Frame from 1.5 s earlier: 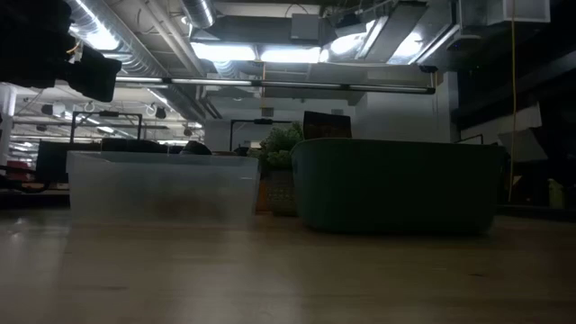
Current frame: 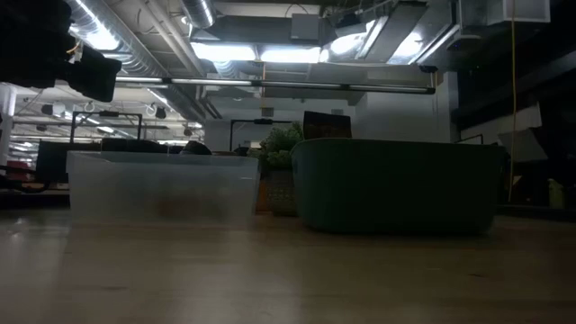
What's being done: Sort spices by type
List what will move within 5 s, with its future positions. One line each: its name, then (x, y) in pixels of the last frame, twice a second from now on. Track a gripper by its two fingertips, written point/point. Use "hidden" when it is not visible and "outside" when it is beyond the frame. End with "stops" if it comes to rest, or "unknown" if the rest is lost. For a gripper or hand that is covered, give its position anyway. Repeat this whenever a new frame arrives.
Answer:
robot's right gripper: outside (361, 20)/(367, 34) (393, 55)/(393, 61) (441, 99)/(441, 100) (467, 111)/(466, 112) (478, 101)/(477, 101) (475, 79)/(475, 79) stops

